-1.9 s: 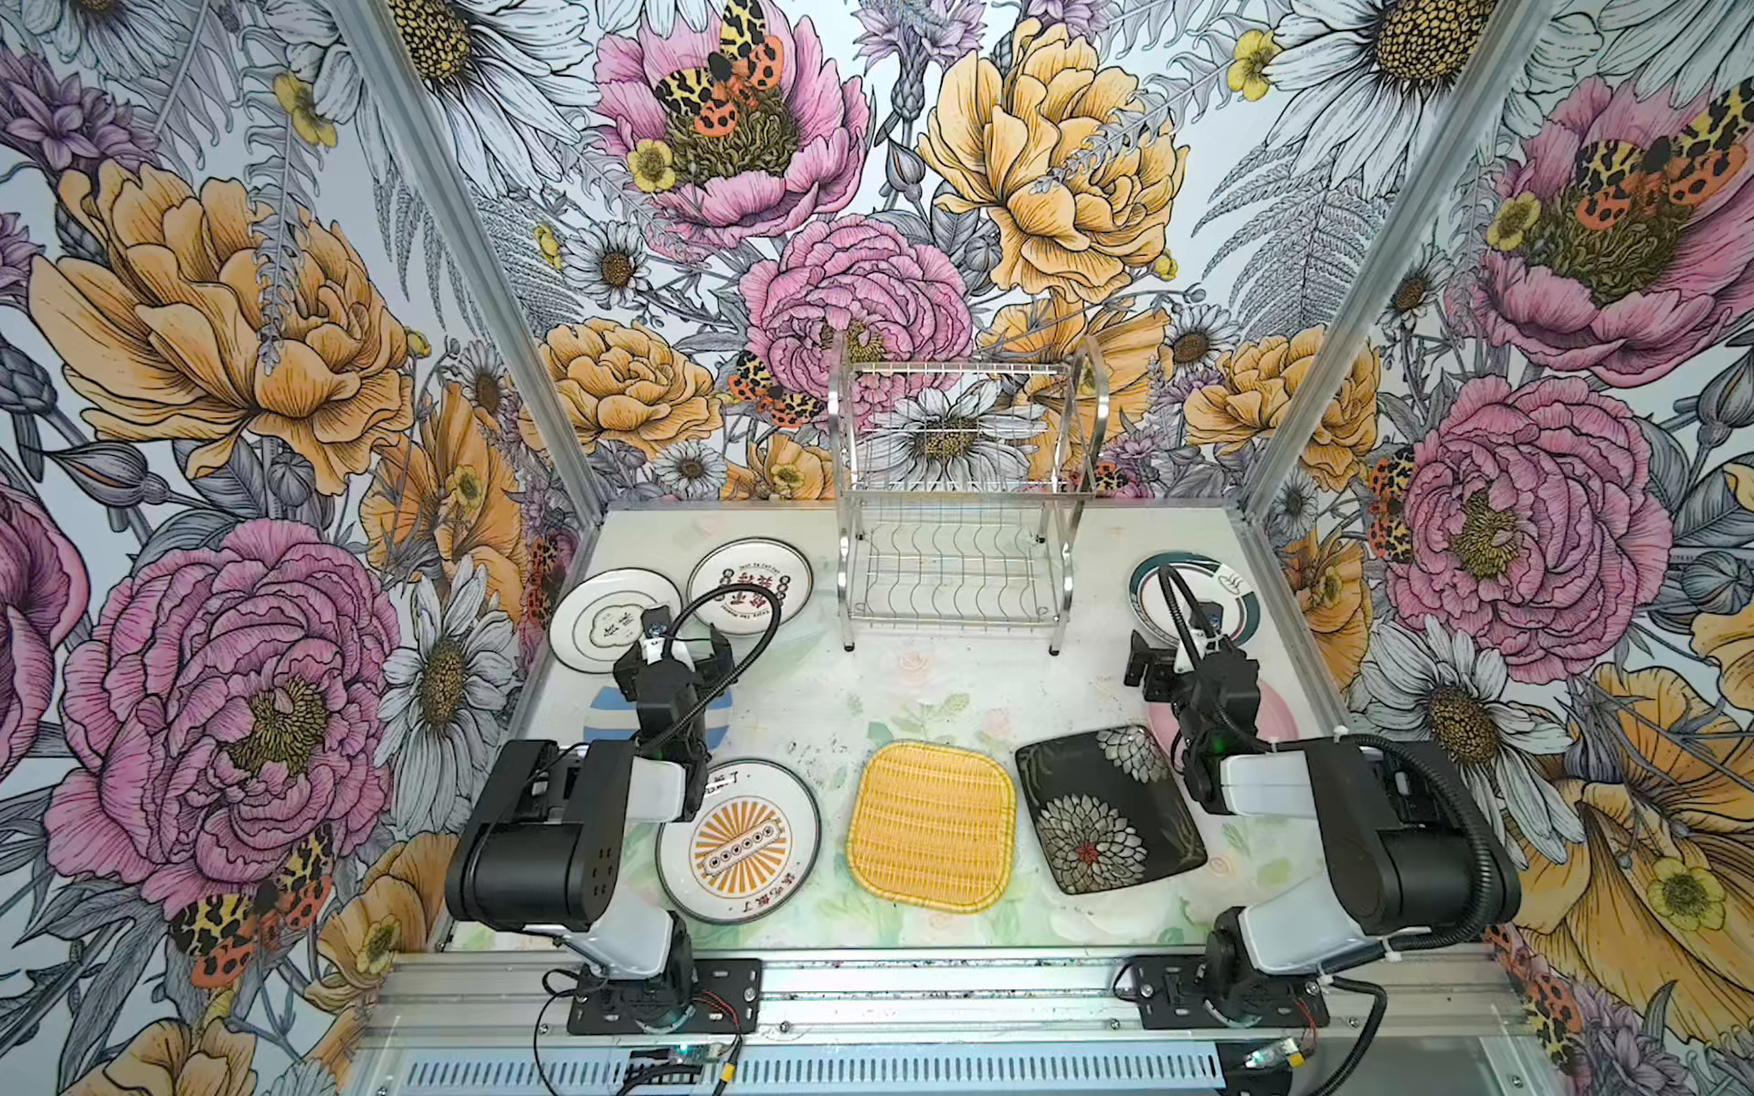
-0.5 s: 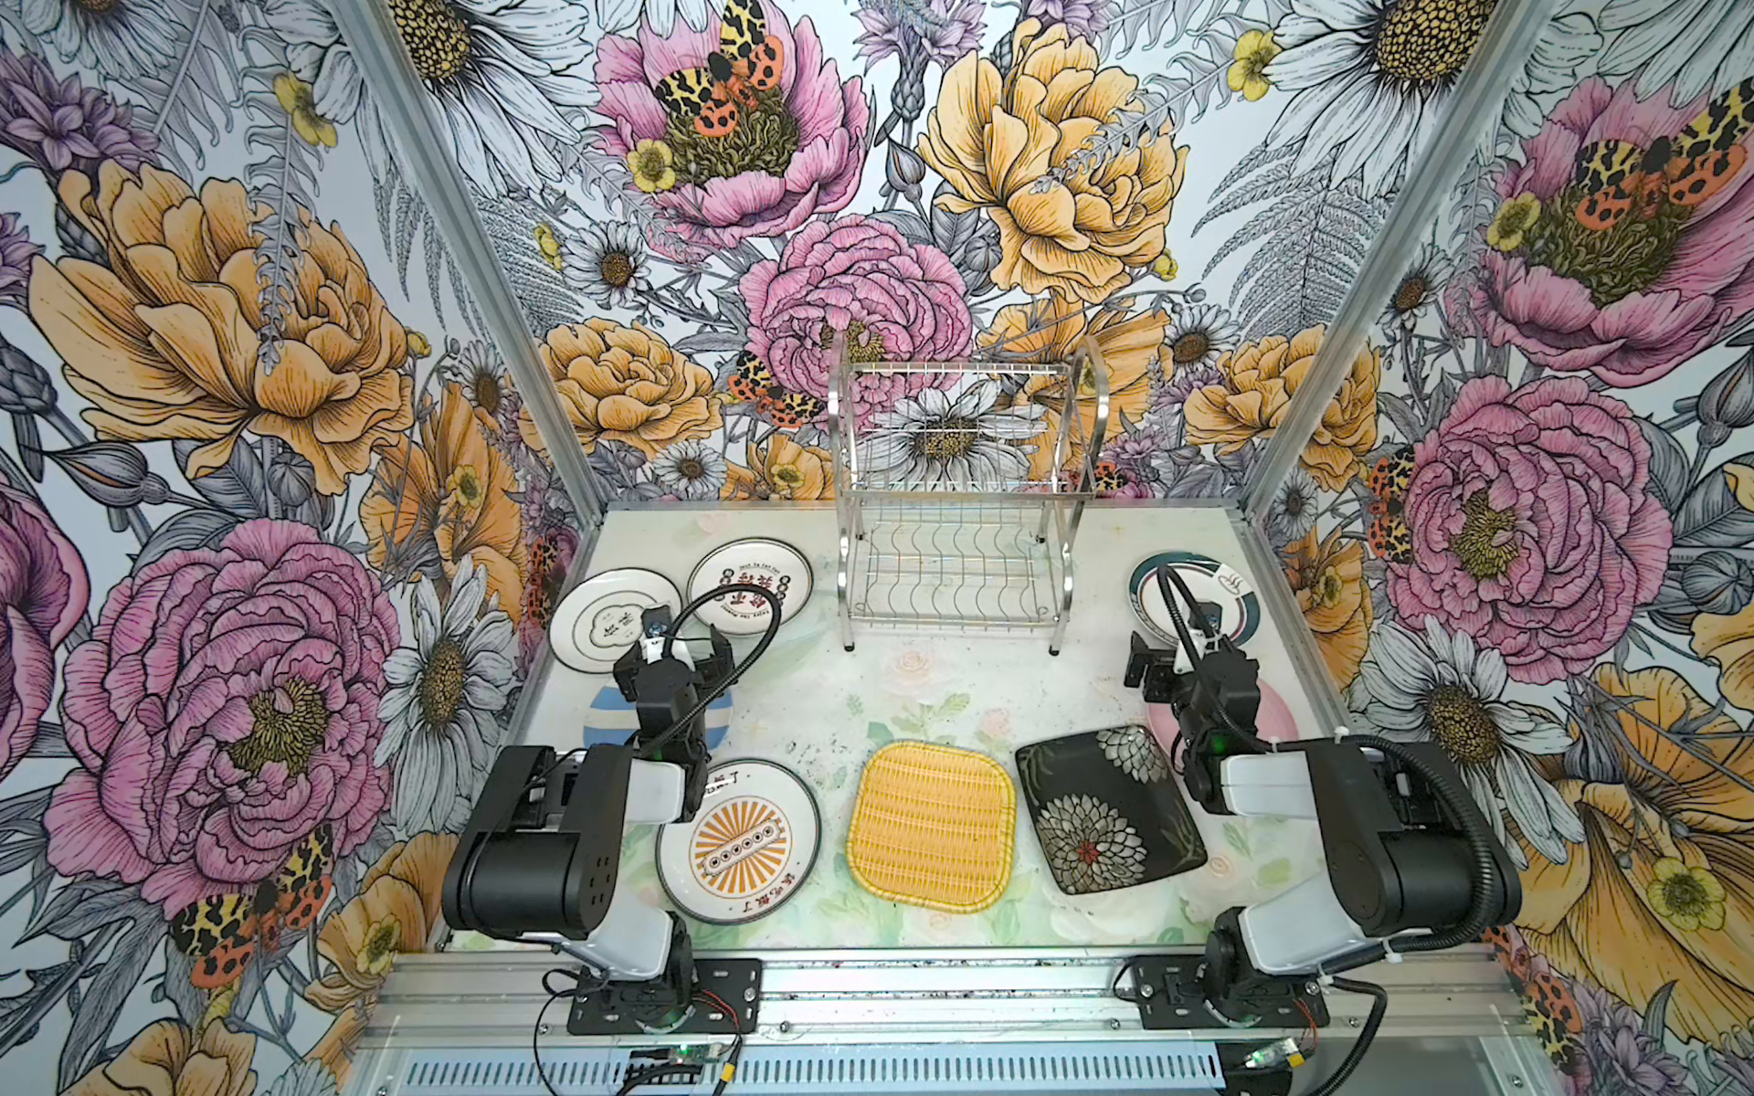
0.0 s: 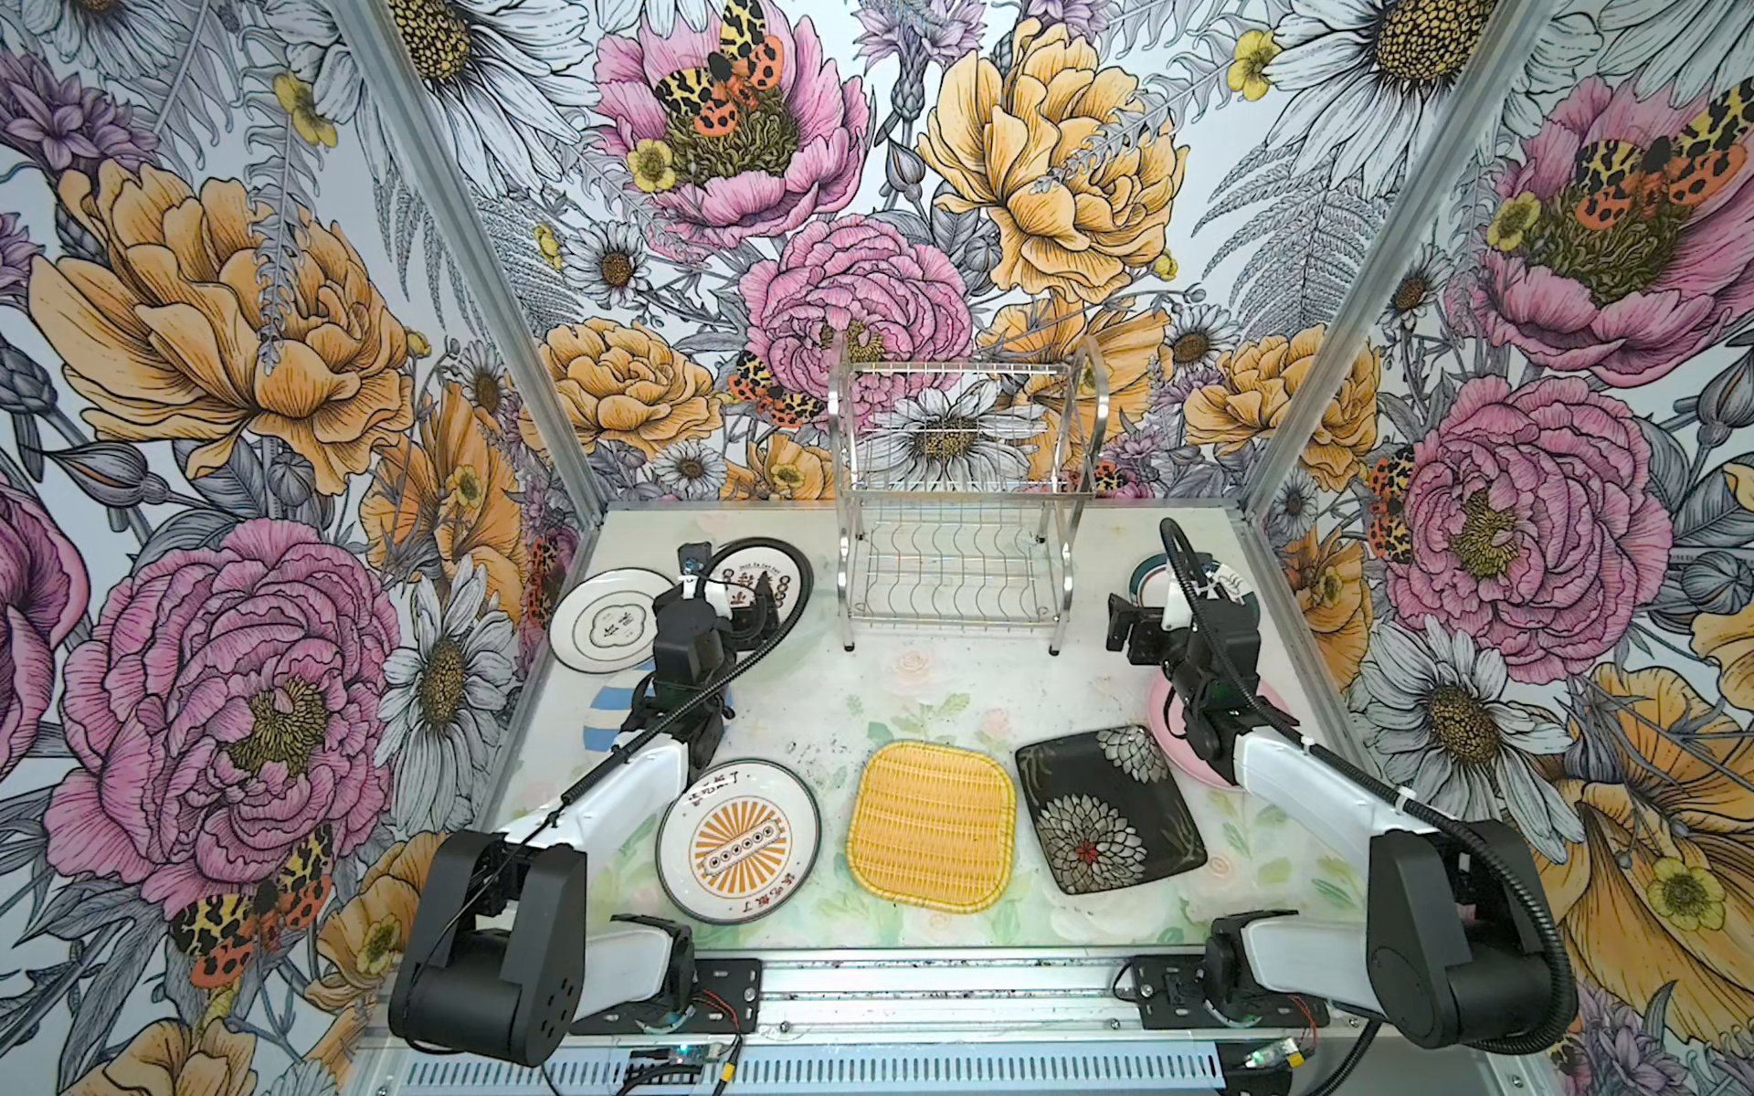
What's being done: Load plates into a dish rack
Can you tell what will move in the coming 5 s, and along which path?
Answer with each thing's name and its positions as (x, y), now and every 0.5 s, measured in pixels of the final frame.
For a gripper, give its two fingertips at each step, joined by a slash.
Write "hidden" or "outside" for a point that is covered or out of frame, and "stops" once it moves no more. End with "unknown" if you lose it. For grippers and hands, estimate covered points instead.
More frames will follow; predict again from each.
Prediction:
wire dish rack: (962, 501) (962, 501) (962, 501) (965, 503) (968, 504) (955, 514) (942, 525) stops
robot's left gripper: (695, 580)/(766, 576) (809, 573)/(860, 577) (834, 579)/(867, 580) (848, 573)/(861, 574) (854, 582)/(863, 582) (849, 620)/(858, 619) (832, 637)/(845, 636) (827, 646)/(871, 648) (836, 723)/(881, 724) (835, 790)/(876, 787) (852, 798)/(886, 793)
robot's right gripper: (1115, 597)/(1185, 600) (1061, 587)/(1119, 588) (1051, 568)/(1094, 570) (1058, 566)/(1074, 566) (1068, 564)/(1076, 565) (1064, 578)/(1072, 578) (1049, 584)/(1057, 584) (1047, 604)/(1086, 605) (1033, 715)/(1070, 719) (992, 780)/(1031, 785) (1002, 797)/(1042, 805)

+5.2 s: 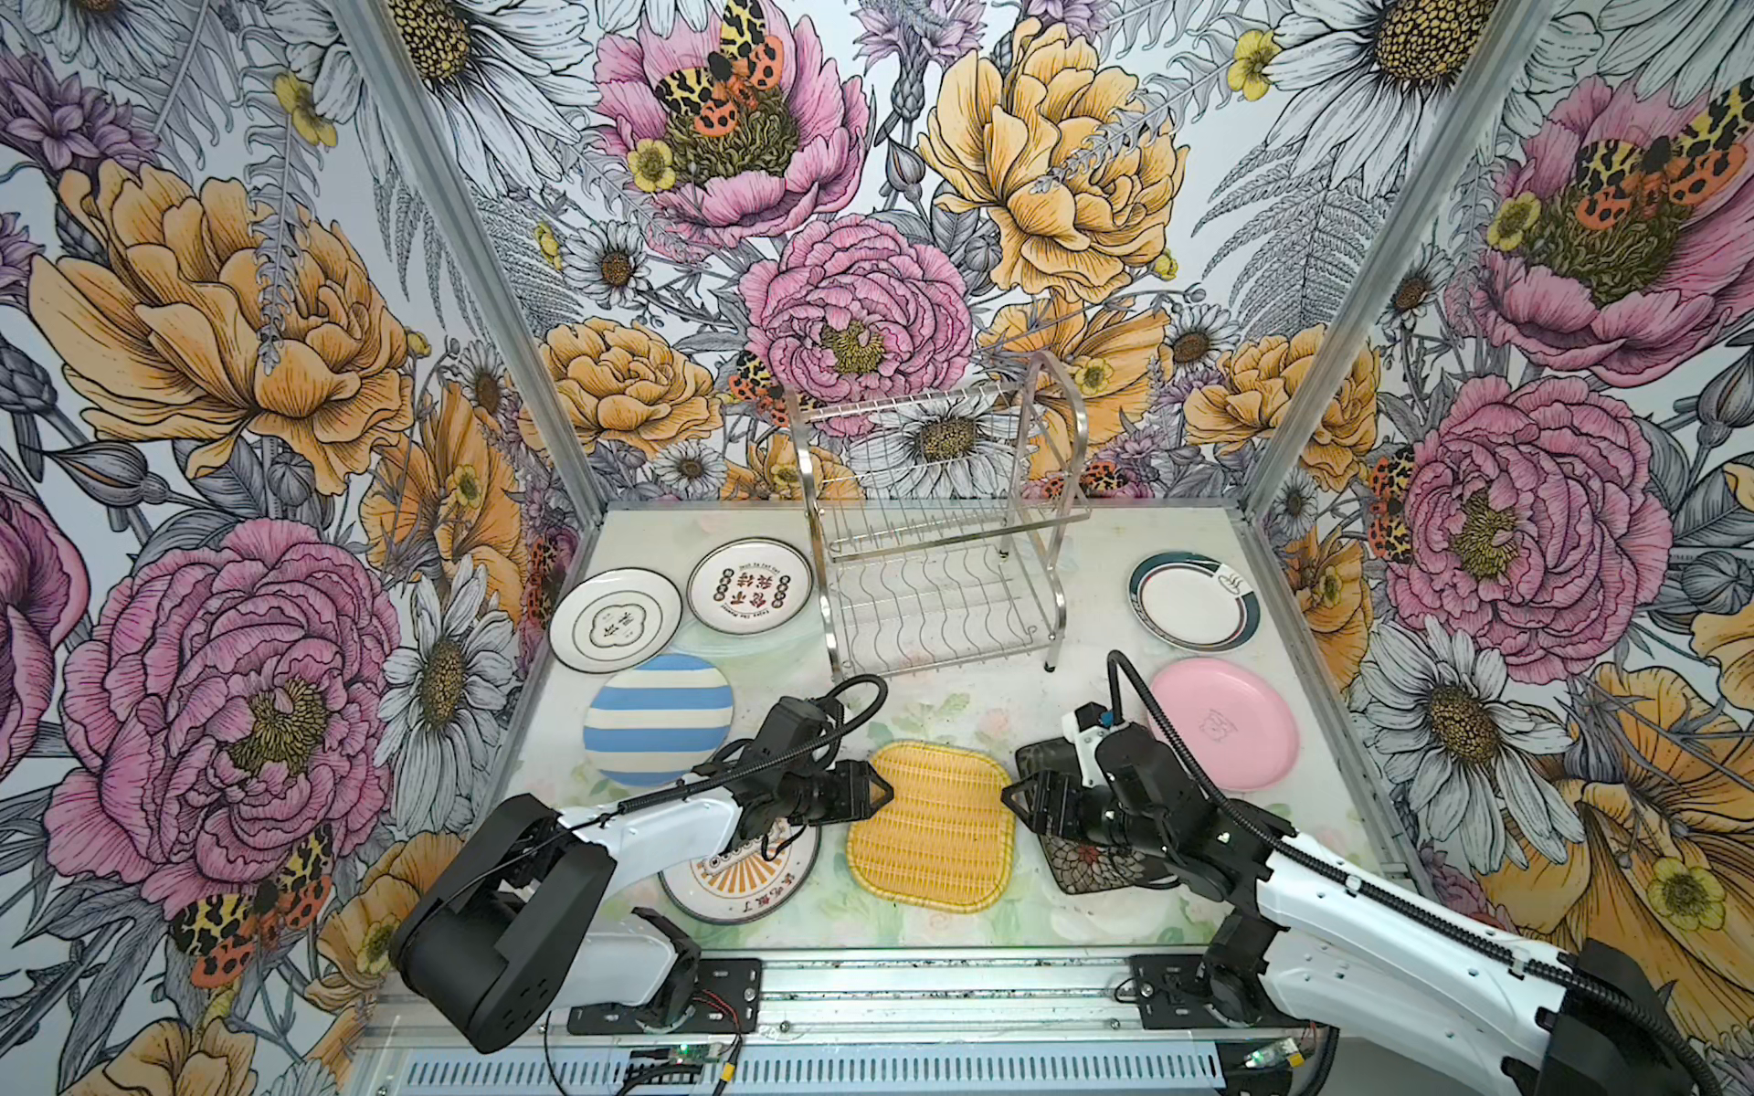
yellow woven square plate: (932, 825) (934, 825) (928, 815) (921, 797) (917, 772) (927, 758) (933, 747) (951, 743) (1039, 655) (1102, 496) (1075, 415)
robot's left gripper: (861, 799)/(892, 794) (872, 802)/(887, 798) (880, 796)/(886, 794) (853, 764)/(858, 761) (852, 747)/(856, 744) (856, 735)/(859, 732) (863, 724)/(866, 722) (849, 717)/(862, 707) (832, 698)/(868, 680) stops
robot's right gripper: (1004, 796)/(1043, 805) (1012, 787)/(1050, 800) (1015, 786)/(1053, 800) (1010, 790)/(1051, 802) (990, 777)/(1027, 786) (958, 738)/(980, 746) (962, 737)/(968, 740) (980, 731)/(983, 732) (1067, 653)/(1071, 653) (1131, 502)/(1138, 502) (1099, 416)/(1107, 416)

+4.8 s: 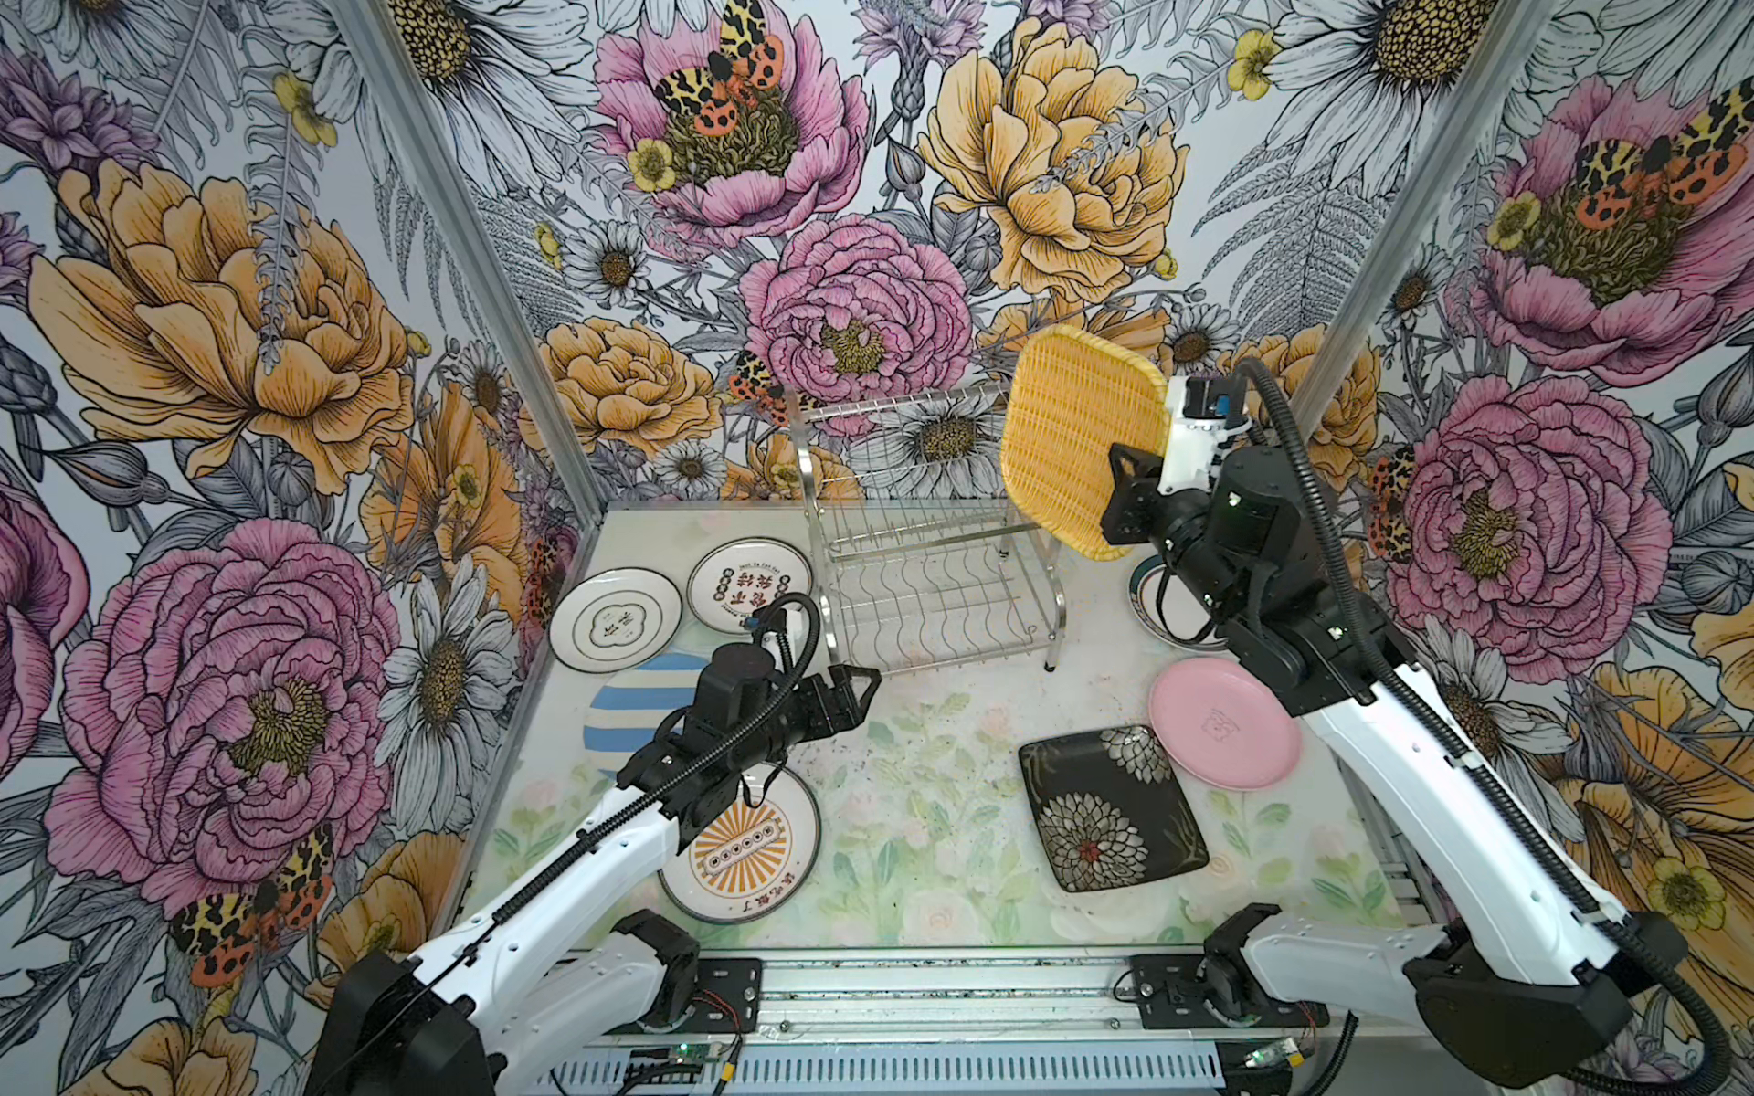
yellow woven square plate: (1085, 441) (1061, 375) (1051, 373) (1039, 390) (1040, 403) (1042, 409) stops
robot's left gripper: (830, 689)/(878, 676) (830, 684)/(881, 671) (826, 687)/(878, 673) (822, 687)/(874, 672) (819, 690)/(872, 674) (818, 692)/(871, 676) (816, 689)/(870, 673) (816, 689)/(870, 674) (825, 699)/(880, 686) (850, 715)/(905, 708) (871, 728)/(924, 721)
robot's right gripper: (1113, 448)/(1120, 448) (1085, 391)/(1092, 391) (1069, 391)/(1076, 392) (1055, 401)/(1062, 401) (1056, 408)/(1063, 408) (1057, 413)/(1064, 413) (1048, 408)/(1082, 411) (1063, 392)/(1129, 398) (1104, 477)/(1183, 485) (1124, 658)/(1189, 678) (1142, 741)/(1205, 773)

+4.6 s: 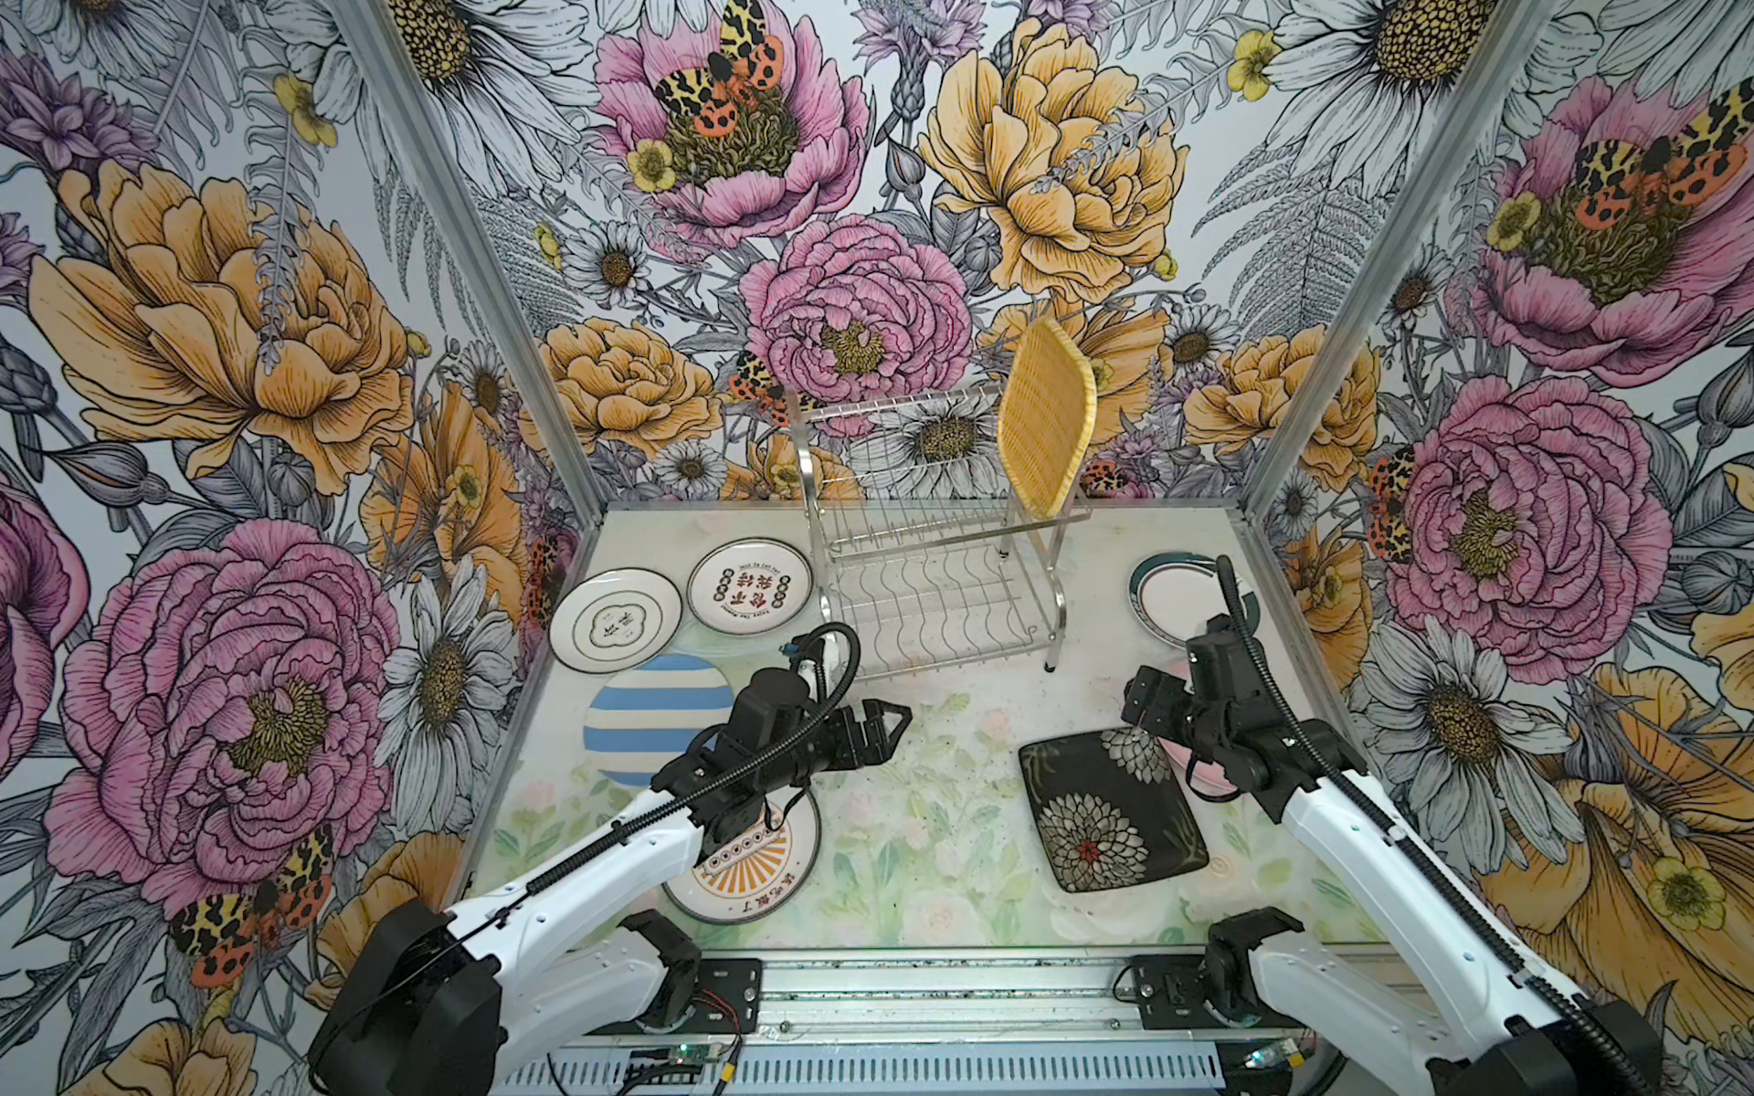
black floral square plate: (1110, 808) (1110, 808) (1110, 808) (1092, 808) (1037, 815) (994, 819) (987, 819) (987, 819) (996, 819) (993, 829) (973, 808)
robot's left gripper: (854, 720)/(909, 714) (874, 727)/(926, 720) (879, 732)/(931, 726) (880, 733)/(932, 727) (878, 737)/(930, 729) (869, 763)/(923, 755) (894, 798)/(931, 791) (911, 816)/(939, 810) (932, 816)/(943, 813) (933, 818)/(935, 817) (898, 785)/(900, 784)
robot's right gripper: (1129, 687)/(1192, 711) (1139, 749)/(1202, 782) (1126, 761)/(1187, 792) (1104, 758)/(1162, 786) (1048, 771)/(1103, 793) (1000, 782)/(1053, 801) (1022, 763)/(1071, 784) stops

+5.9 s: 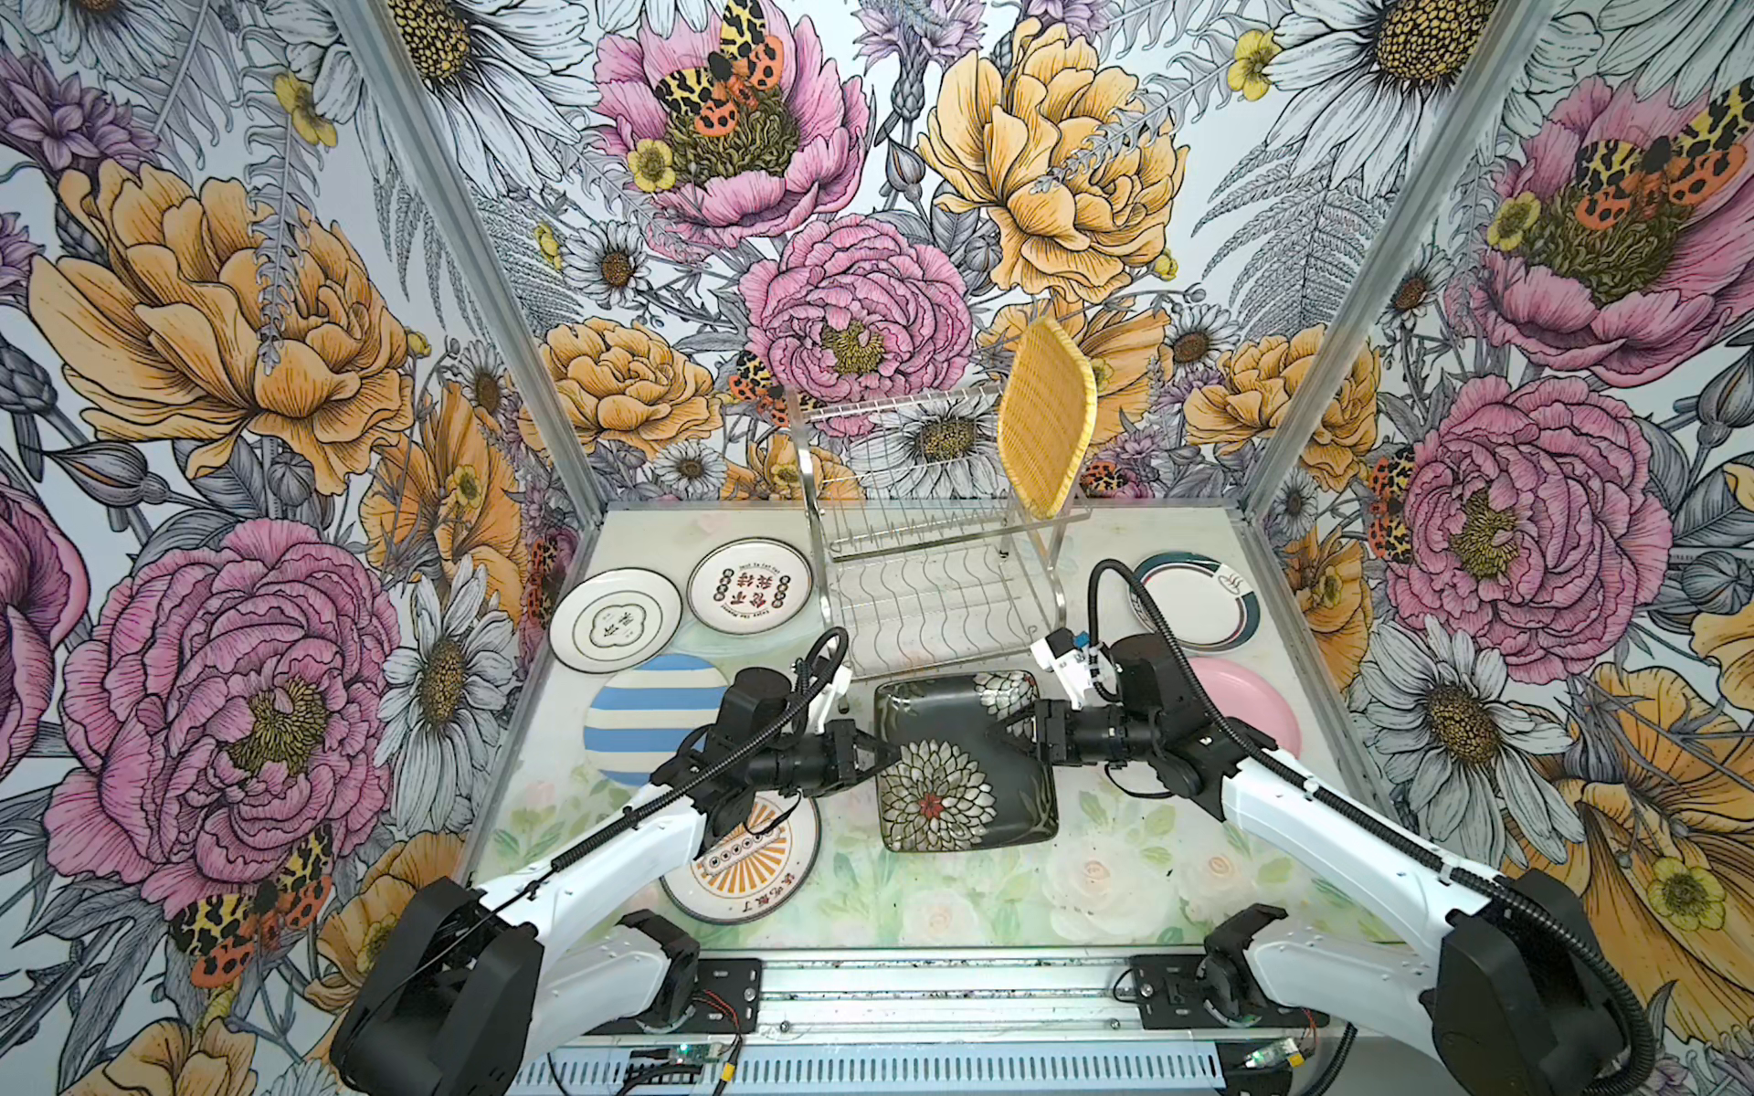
black floral square plate: (965, 759) (962, 748) (978, 759) (1037, 684) (1069, 586) (1053, 467) (1014, 379) (1018, 369) (1018, 379) (1014, 392) (1016, 401)
robot's left gripper: (898, 756)/(899, 755) (896, 747)/(898, 746) (876, 736)/(906, 724) (854, 729)/(894, 714) (856, 721)/(903, 706) (857, 720)/(905, 706) (856, 717)/(904, 703) stops
robot's right gripper: (985, 735)/(1003, 737) (986, 725)/(989, 726) (1005, 733)/(1010, 734) (1070, 666)/(1077, 666) (1128, 566)/(1137, 566) (1071, 450)/(1082, 448) (1035, 369)/(1047, 368) (1044, 362)/(1055, 363) (1034, 367)/(1045, 368) (1035, 376)/(1045, 377) (1033, 389)/(1043, 389)

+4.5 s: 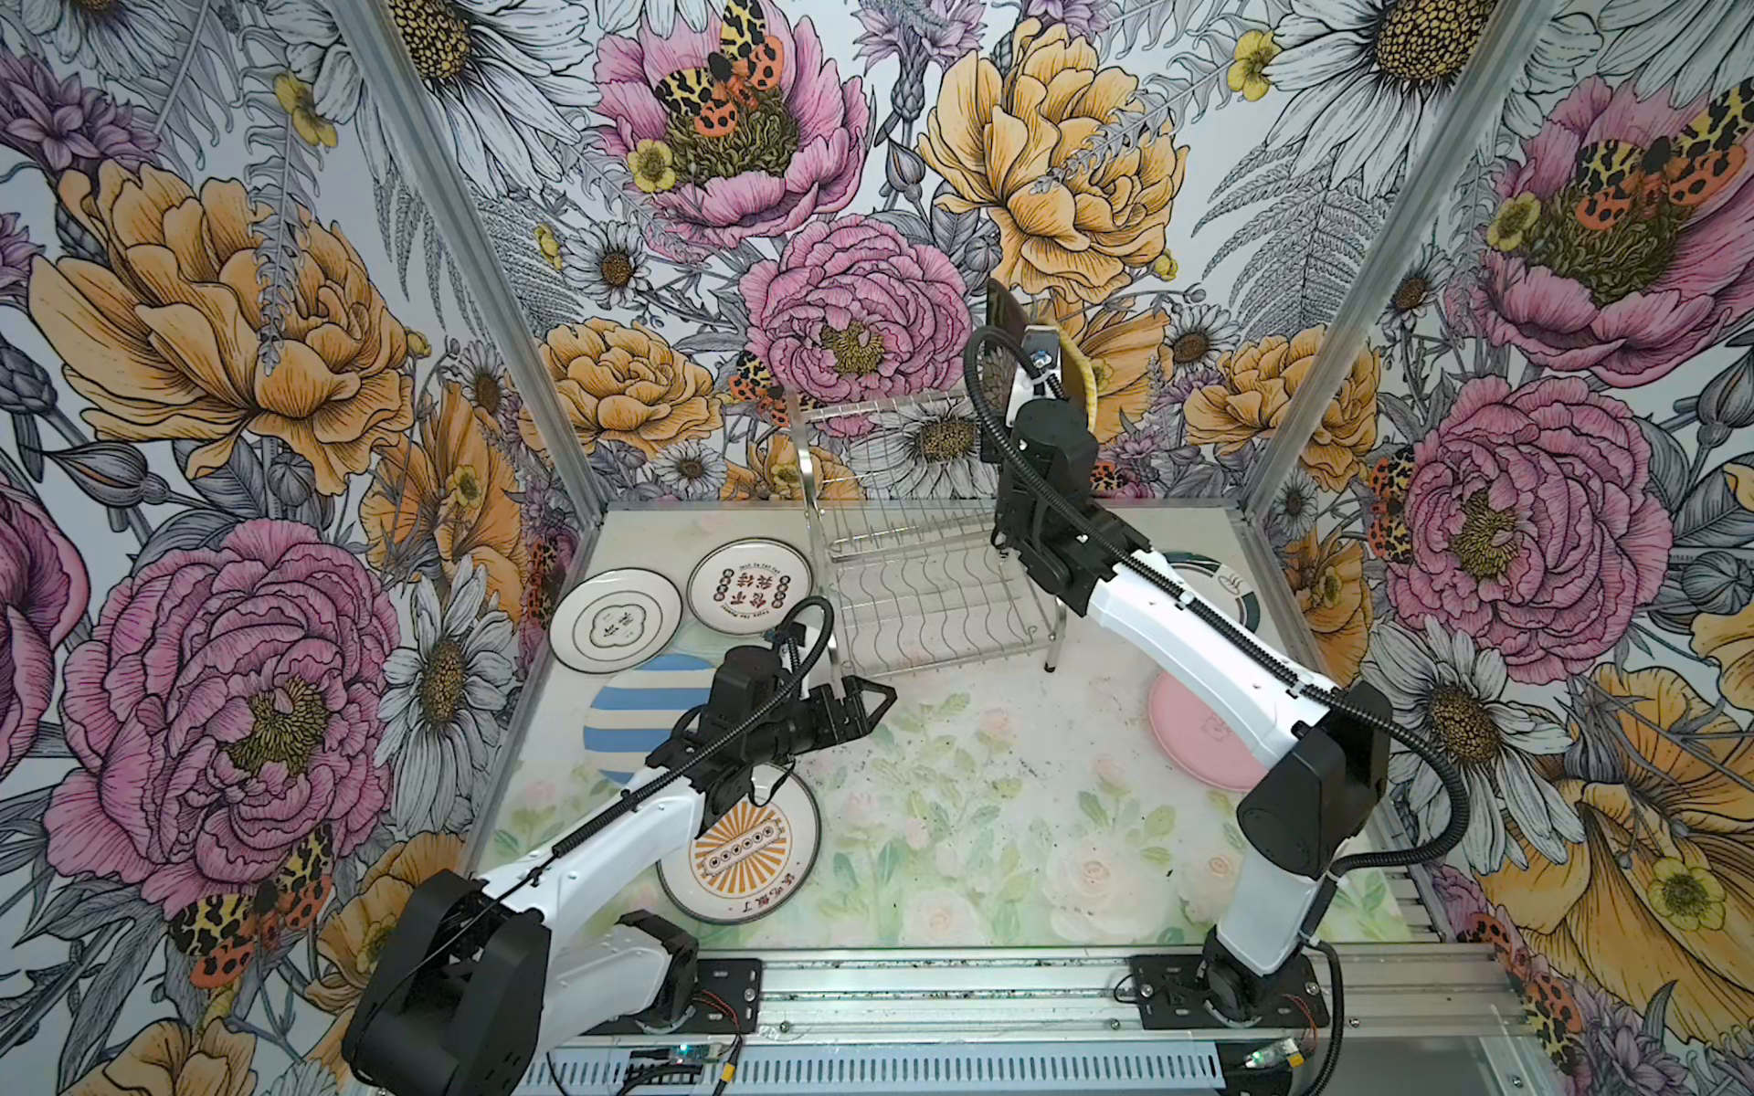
robot's right gripper: (1035, 376)/(1045, 377) (1033, 389)/(1043, 389) (1036, 390)/(1046, 391) (1034, 384)/(1045, 384) (1033, 395)/(1043, 394) (1048, 407)/(1058, 408) (1055, 388)/(1093, 391) (1065, 392)/(1133, 397) (1113, 481)/(1190, 487) (1191, 585)/(1257, 608) (1249, 649)/(1308, 687)

